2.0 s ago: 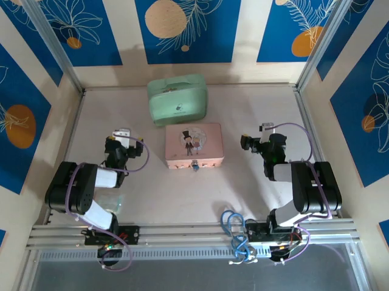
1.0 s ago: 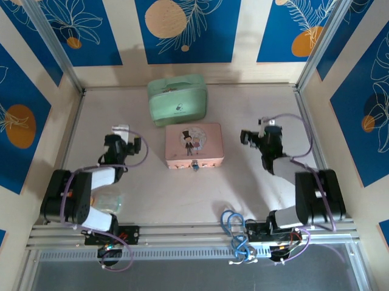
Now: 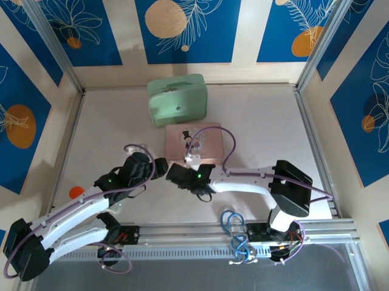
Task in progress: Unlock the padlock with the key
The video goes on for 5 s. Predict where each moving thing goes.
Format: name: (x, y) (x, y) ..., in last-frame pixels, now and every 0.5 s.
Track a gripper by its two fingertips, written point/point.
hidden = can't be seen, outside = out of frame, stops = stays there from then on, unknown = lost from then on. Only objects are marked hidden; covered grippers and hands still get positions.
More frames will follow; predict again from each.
robot's left gripper: (145, 159)/(161, 157) (154, 169)/(167, 166) (154, 169)/(167, 166) (155, 169)/(166, 167) (154, 170)/(163, 168) (154, 171)/(162, 169) (155, 171)/(163, 170) (155, 171)/(163, 170) (156, 170)/(165, 168) (177, 177)/(184, 178) (178, 178)/(183, 179)
robot's right gripper: (183, 177)/(197, 176) (185, 171)/(201, 170) (188, 169)/(202, 168) (184, 168)/(199, 165) (189, 167)/(202, 165) (192, 166)/(201, 164) (192, 165)/(199, 164) (194, 166)/(199, 165) (191, 171)/(196, 171) stops

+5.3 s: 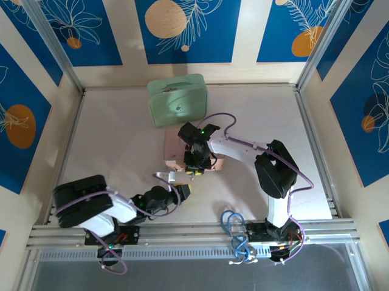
robot's left gripper: (183, 179)/(188, 180) (187, 175)/(192, 177) (186, 174)/(189, 175) (190, 171)/(192, 171) (191, 171)/(191, 171) (190, 173)/(191, 173) (168, 168)/(173, 168) (164, 173)/(171, 172) (165, 173)/(171, 173) (166, 174)/(172, 173) (168, 174)/(173, 174)

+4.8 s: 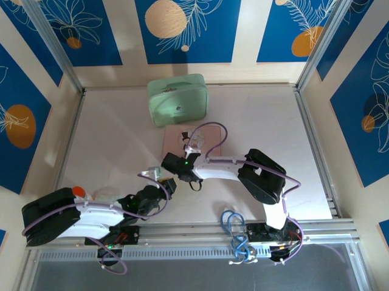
robot's left gripper: (166, 174)/(172, 174) (173, 174)/(180, 175) (180, 176)/(189, 177) (184, 173)/(189, 173) stops

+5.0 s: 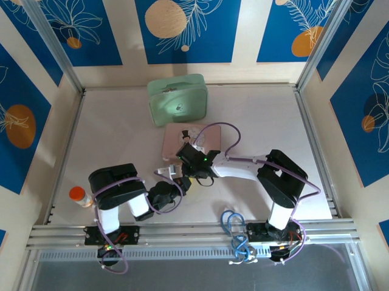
robot's right gripper: (186, 170)/(191, 170) (188, 170)/(192, 170) (188, 171)/(193, 172) (191, 172)/(194, 172) (188, 172)/(199, 175) (188, 171)/(201, 174) (187, 168)/(196, 170) stops

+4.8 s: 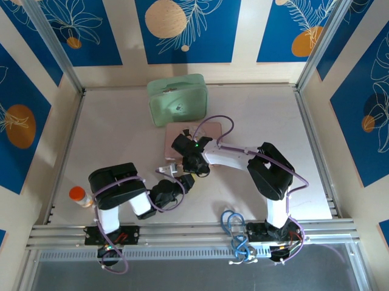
robot's left gripper: (187, 171)/(191, 170) (189, 170)/(192, 170) (192, 170)/(193, 170) (192, 166)/(193, 167) (184, 166)/(191, 168) (169, 171)/(179, 171) (172, 172)/(181, 171) (167, 171)/(175, 169) (161, 167)/(170, 165) (148, 143)/(168, 142) (158, 147)/(172, 147)
robot's right gripper: (191, 169)/(195, 170) (191, 170)/(195, 170) (192, 170)/(195, 170) (195, 167)/(199, 169) (195, 168)/(199, 169) (191, 172)/(195, 173) (188, 174)/(192, 175) (188, 174)/(192, 174) (181, 176)/(194, 177) (199, 177)/(213, 179) (191, 176)/(202, 176)

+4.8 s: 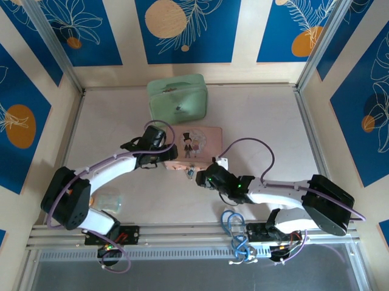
robot's right gripper: (199, 175)/(212, 177) (194, 172)/(203, 173) (186, 172)/(194, 172) (189, 171)/(191, 171) (188, 171)/(190, 171) (187, 175)/(197, 175) (185, 173)/(193, 172) (186, 173)/(197, 172) (189, 174)/(198, 173) (198, 175)/(208, 175) (201, 176)/(212, 175)

